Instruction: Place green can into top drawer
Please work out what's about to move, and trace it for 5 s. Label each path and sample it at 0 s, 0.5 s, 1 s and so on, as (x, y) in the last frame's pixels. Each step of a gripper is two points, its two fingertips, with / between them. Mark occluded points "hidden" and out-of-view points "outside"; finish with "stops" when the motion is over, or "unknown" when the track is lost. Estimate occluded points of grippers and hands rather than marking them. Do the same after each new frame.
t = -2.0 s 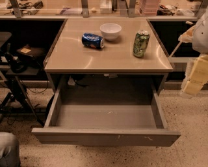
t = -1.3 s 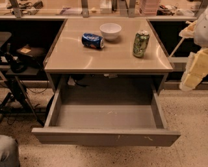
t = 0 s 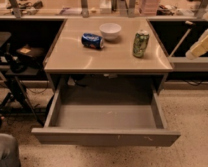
robot gripper with yellow fingers: (189, 56)/(205, 16) (179, 40)/(198, 13) (174, 38)/(194, 17) (175, 35)/(195, 17) (168, 30)/(187, 20) (164, 33)/(182, 22) (156, 43)/(172, 26) (148, 48)/(164, 30) (143, 51)/(161, 28) (134, 52)/(151, 27) (134, 52)/(150, 28)

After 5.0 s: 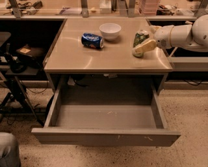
green can: (141, 44) (141, 44) (140, 44) (141, 45) (144, 47) (151, 32) (148, 27) (147, 46) (147, 65) (144, 84) (142, 86)
robot gripper with yellow fingers: (134, 52)/(150, 28) (133, 48)/(145, 30) (134, 44)/(140, 33) (135, 45)/(142, 34) (138, 47)/(145, 35) (144, 33)/(153, 20) (138, 30)/(151, 14) (138, 49)/(151, 33) (137, 68)/(150, 53) (135, 85)/(146, 72) (133, 87)/(144, 74)

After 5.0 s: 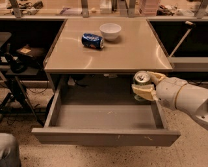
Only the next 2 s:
green can: (142, 86) (136, 101) (133, 108) (132, 110) (130, 113)
robot gripper with yellow fingers: (133, 87)/(144, 74) (128, 102)/(137, 90) (125, 108)/(134, 97) (124, 111)/(132, 100) (124, 114)/(131, 103)

